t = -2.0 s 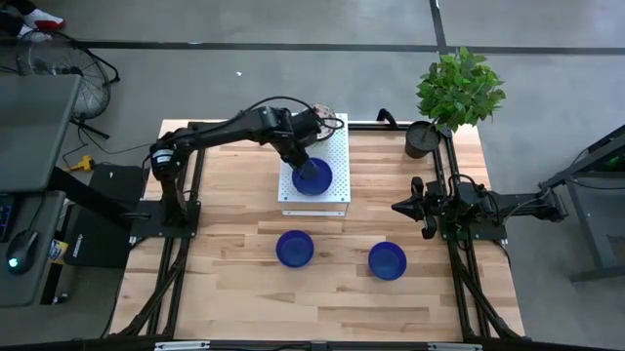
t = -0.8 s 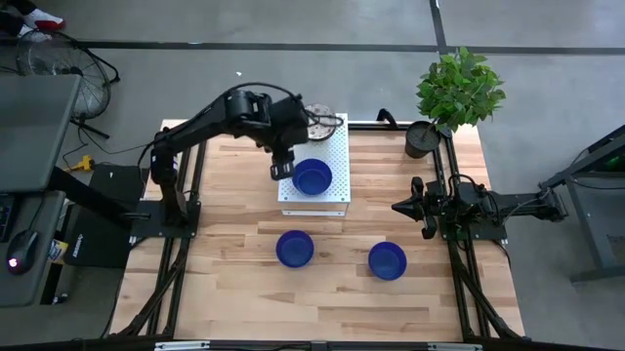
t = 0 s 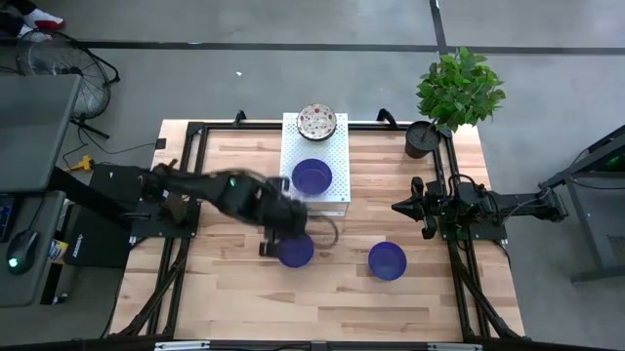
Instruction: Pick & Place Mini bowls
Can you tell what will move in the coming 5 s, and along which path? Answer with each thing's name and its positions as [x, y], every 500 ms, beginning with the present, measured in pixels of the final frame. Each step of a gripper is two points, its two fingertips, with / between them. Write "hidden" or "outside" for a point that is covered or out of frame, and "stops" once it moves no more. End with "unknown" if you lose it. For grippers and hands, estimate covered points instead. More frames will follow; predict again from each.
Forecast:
blue mini bowl: [295, 249] [295, 249] [295, 249] [295, 249] [295, 249] [295, 249] [298, 247] [306, 229] [312, 208] [313, 189] [314, 170]
robot's left gripper: [291, 210]/[290, 222] [292, 261]/[288, 271] [296, 266]/[291, 275] [294, 261]/[291, 271] [295, 262]/[292, 271] [293, 265]/[292, 269] [294, 266]/[294, 266] [300, 261]/[300, 261] [310, 222]/[310, 222] [311, 196]/[311, 196] [311, 188]/[311, 188]

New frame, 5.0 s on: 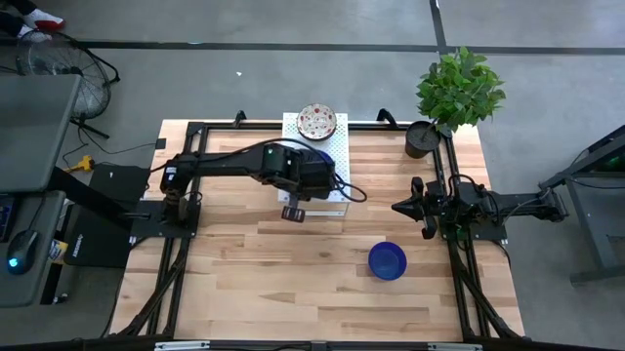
robot's left gripper: [311, 188]/[311, 188] [312, 187]/[312, 187] [315, 188]/[315, 188] [314, 189]/[314, 191] [316, 185]/[315, 192] [317, 177]/[316, 186] [330, 190]/[328, 199] [329, 200]/[327, 209] [323, 197]/[321, 206] [317, 197]/[313, 206] [267, 197]/[265, 207]

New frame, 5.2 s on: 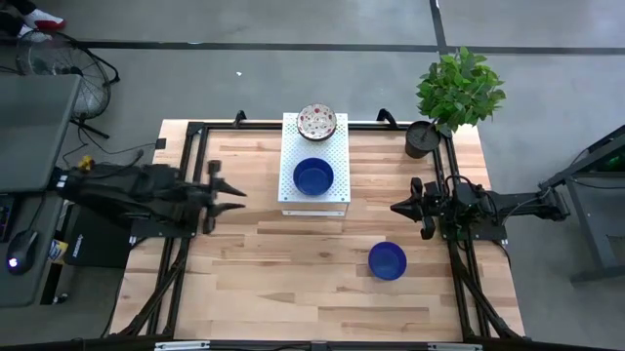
robot's left gripper: [247, 194]/[246, 203] [232, 191]/[233, 200] [243, 191]/[244, 199] [248, 191]/[249, 199] [249, 195]/[249, 203] [247, 182]/[249, 189] stops

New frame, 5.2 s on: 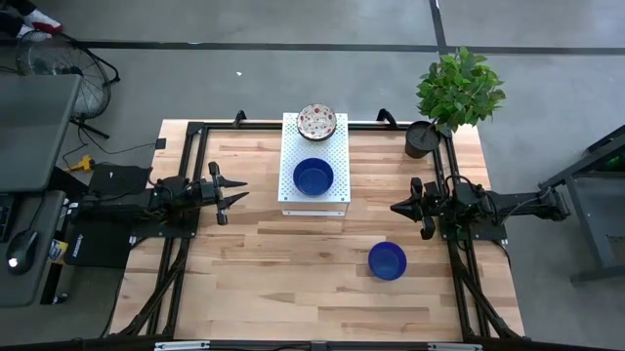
robot's right gripper: [391, 208]/[391, 208] [391, 209]/[391, 209] [398, 212]/[398, 212] [400, 238]/[400, 238] [395, 260]/[395, 260] [390, 260]/[390, 251] [392, 246]/[396, 237] [401, 249]/[409, 243] [402, 256]/[411, 251] [398, 265]/[407, 260] [399, 263]/[407, 260]

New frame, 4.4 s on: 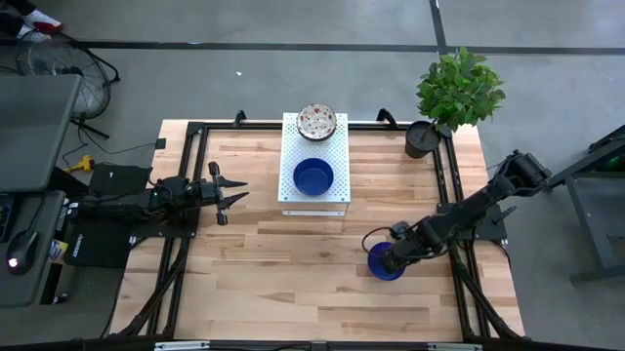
blue mini bowl: [387, 260] [387, 261] [388, 263] [372, 247] [356, 231] [329, 192] [317, 172] stops
robot's right gripper: [397, 264]/[405, 260] [399, 263]/[407, 260] [402, 261]/[403, 260] [397, 257]/[397, 257] [374, 231]/[374, 231] [342, 181]/[342, 180] [331, 164]/[331, 164] [330, 167]/[330, 167] [328, 164]/[330, 163] [327, 161]/[333, 154] [311, 168]/[314, 161]

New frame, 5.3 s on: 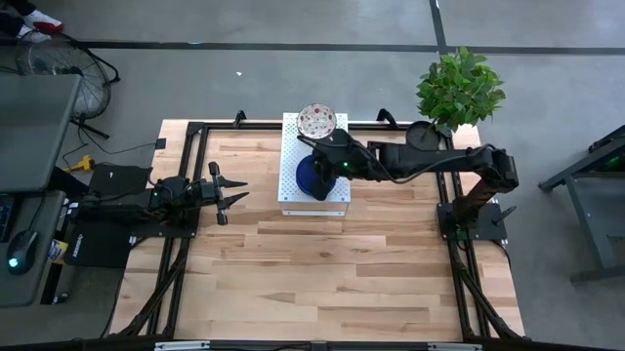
robot's right gripper: [306, 161]/[307, 160] [299, 160]/[299, 160] [296, 159]/[296, 159] [303, 203]/[303, 203] [354, 244]/[354, 244] [379, 237]/[379, 237] [387, 233]/[387, 233] [389, 226]/[389, 226] [392, 216]/[392, 216] stops

